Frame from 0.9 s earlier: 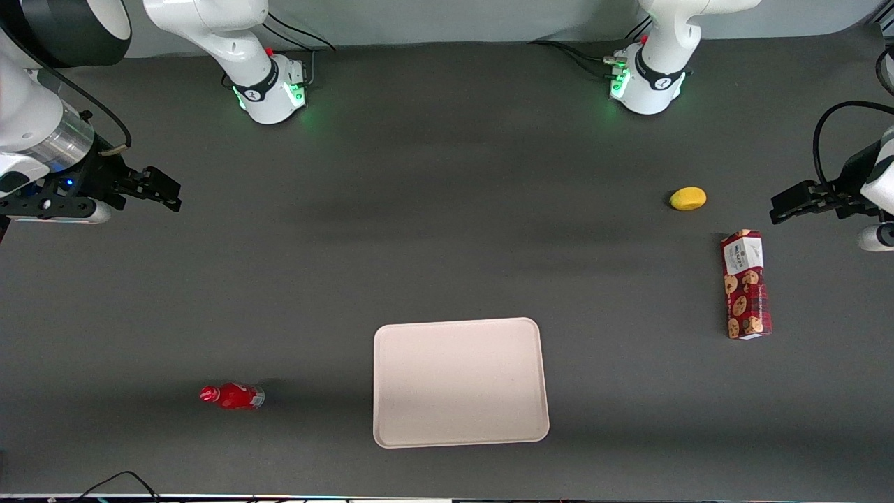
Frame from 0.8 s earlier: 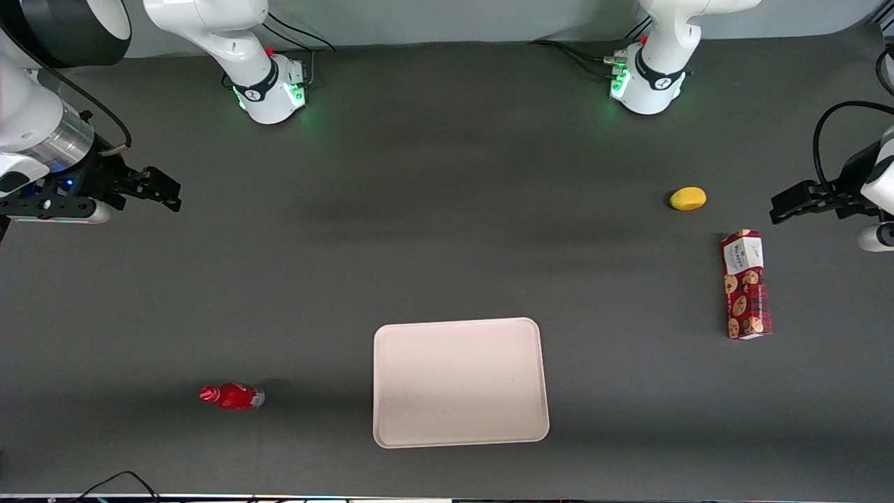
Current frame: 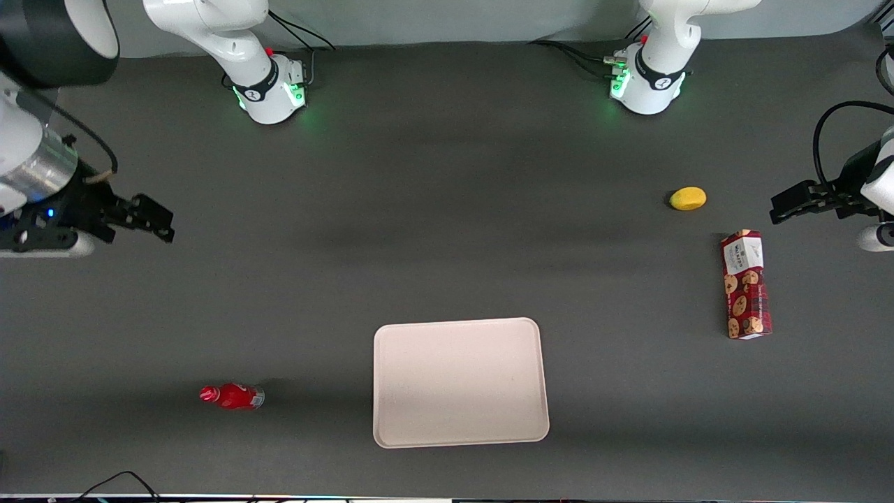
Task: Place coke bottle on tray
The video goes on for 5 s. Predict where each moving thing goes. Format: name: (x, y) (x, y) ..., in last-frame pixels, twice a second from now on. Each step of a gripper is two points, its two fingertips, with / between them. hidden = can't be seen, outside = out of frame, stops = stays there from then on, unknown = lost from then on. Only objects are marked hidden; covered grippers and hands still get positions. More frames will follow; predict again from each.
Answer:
red coke bottle: (233, 397) (233, 397) (233, 397) (233, 397) (233, 387) (221, 350) (268, 347) (343, 363) (395, 374) (404, 374) (409, 374)
gripper: (116, 239)/(170, 239) (162, 356)/(210, 349) (181, 398)/(226, 390) (200, 398)/(220, 394) (207, 395)/(222, 391) (179, 351)/(196, 346) (249, 321)/(268, 318) (335, 361)/(352, 360) (372, 370)/(387, 370) (363, 372)/(396, 373) (334, 353)/(381, 355)

